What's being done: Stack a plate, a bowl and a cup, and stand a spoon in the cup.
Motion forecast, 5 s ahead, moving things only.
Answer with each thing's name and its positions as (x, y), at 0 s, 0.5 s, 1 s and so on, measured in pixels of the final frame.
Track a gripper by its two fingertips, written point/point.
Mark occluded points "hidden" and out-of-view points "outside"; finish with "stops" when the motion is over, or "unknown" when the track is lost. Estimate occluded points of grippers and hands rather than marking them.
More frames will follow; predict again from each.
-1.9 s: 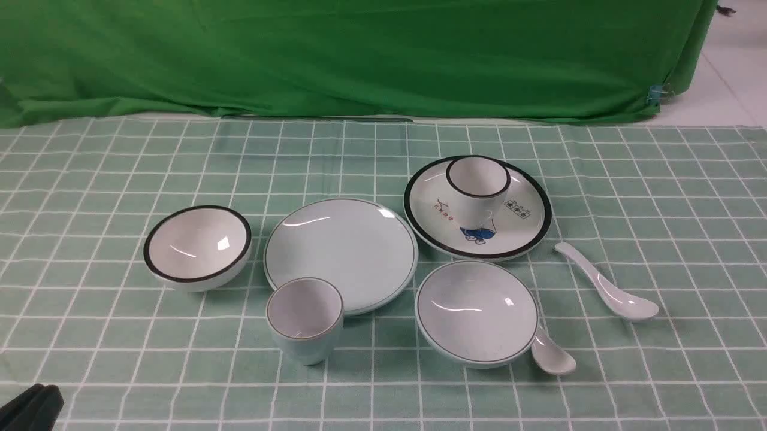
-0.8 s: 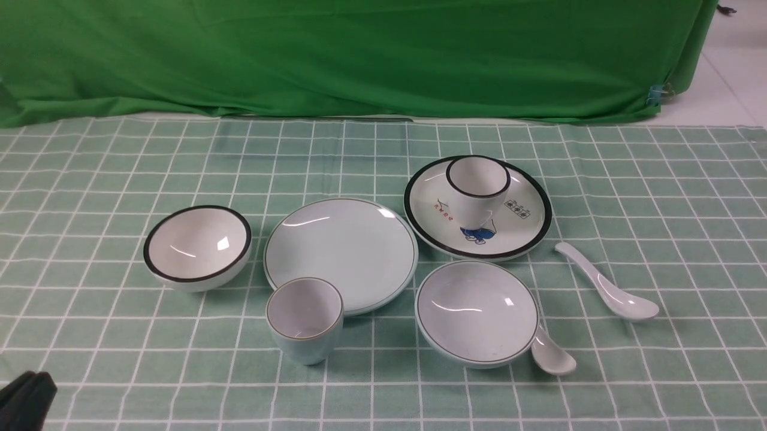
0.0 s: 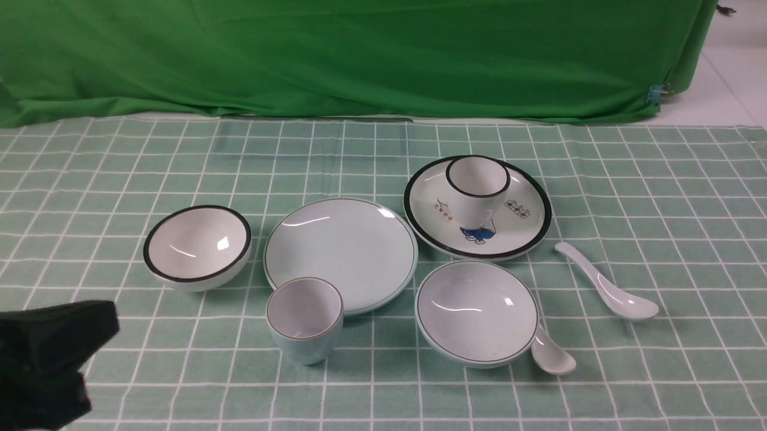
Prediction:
pale blue bowl: (477, 314) (477, 314) (477, 314) (477, 314) (479, 312) (459, 287) (404, 225) (357, 215) (352, 225) stops
pale blue cup: (306, 320) (306, 320) (306, 320) (306, 320) (306, 320) (306, 320) (306, 320) (306, 320) (306, 320) (306, 320) (305, 288)
robot's left gripper: (102, 320)/(105, 321) (215, 344)/(217, 345) (214, 288)/(216, 289) (160, 320)/(162, 322) (138, 399)/(140, 402) (139, 403)/(141, 405) (128, 392)/(130, 395) stops
robot's right gripper: outside outside (707, 331)/(732, 312) (489, 334)/(502, 305) (437, 343)/(454, 310) (449, 331)/(455, 316) (364, 254)/(367, 247) (325, 241)/(327, 235) (320, 254)/(336, 224) (323, 250)/(344, 210) (265, 327)/(284, 280)

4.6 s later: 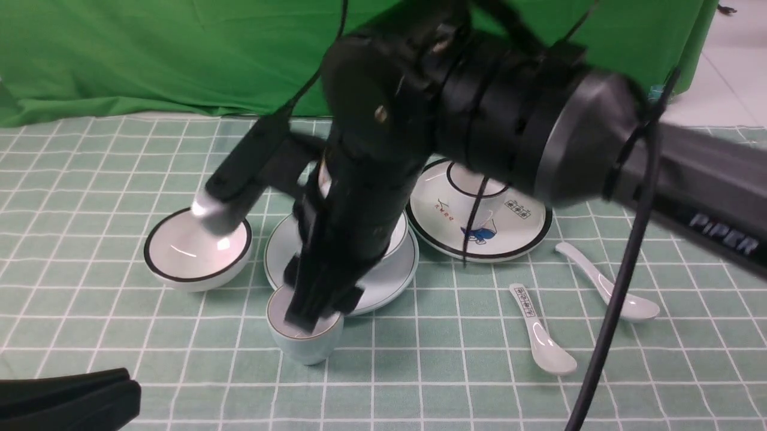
pale blue cup: (306, 320) (305, 280) (305, 241) (318, 221) (341, 215) (354, 213) stops
plain white spoon: (609, 286) (609, 286) (609, 286) (609, 286) (609, 286) (609, 286) (609, 286) (609, 286) (609, 286) (599, 282) (547, 260)
robot's left gripper: (125, 390)/(127, 392) (124, 390)/(126, 392) (119, 390)/(121, 392) (115, 372)/(116, 375) (111, 363)/(113, 365) (111, 361)/(113, 363) (110, 360)/(112, 362) (110, 359)/(112, 362) (111, 359)/(113, 361) (115, 365)/(116, 367) (116, 370)/(118, 372)
robot's right gripper: (312, 289)/(332, 245) (264, 333)/(282, 290) (289, 318)/(292, 310) (345, 189)/(350, 183) (343, 199)/(347, 193) (337, 209)/(345, 199) (346, 178)/(371, 148) (567, 239)/(587, 222) (589, 262)/(614, 246) (578, 264)/(593, 255) (580, 240)/(591, 235)

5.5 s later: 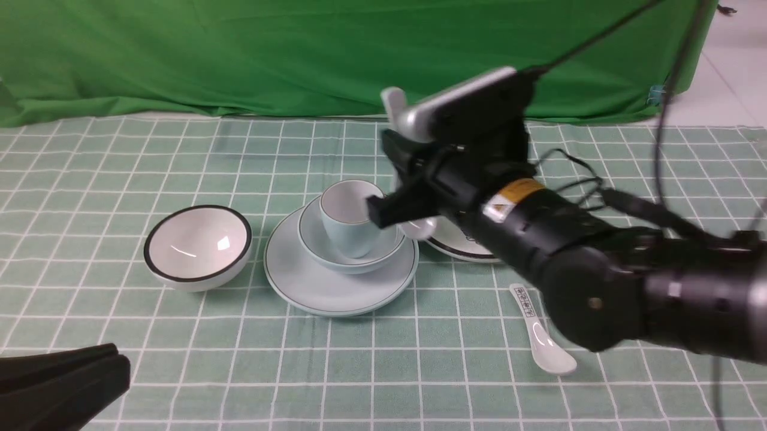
plain white spoon: (407, 168) (360, 132) (355, 162) (353, 179) stops
robot's left gripper: (115, 366)/(117, 368) (118, 379)/(120, 381) (121, 376)/(123, 379) (120, 376)/(122, 378) (113, 351)/(115, 353) (52, 321)/(54, 323) (68, 342)/(70, 344) stops
robot's right gripper: (380, 125)/(396, 116) (330, 94)/(344, 86) (329, 135)/(342, 128) (323, 151)/(352, 136) (342, 98)/(383, 77) (528, 200)/(537, 192) (527, 185)/(537, 177) (749, 107)/(762, 101) outside outside outside

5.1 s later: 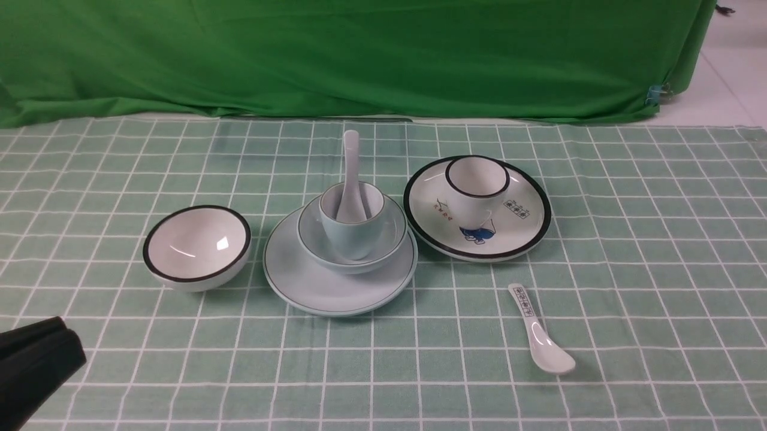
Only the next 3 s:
robot's left gripper: (66, 342)/(68, 344) (66, 341)/(68, 344) (66, 341)/(68, 344) (50, 310)/(53, 312) (8, 376)/(10, 376) (20, 391)/(22, 391) (20, 391)/(22, 391)

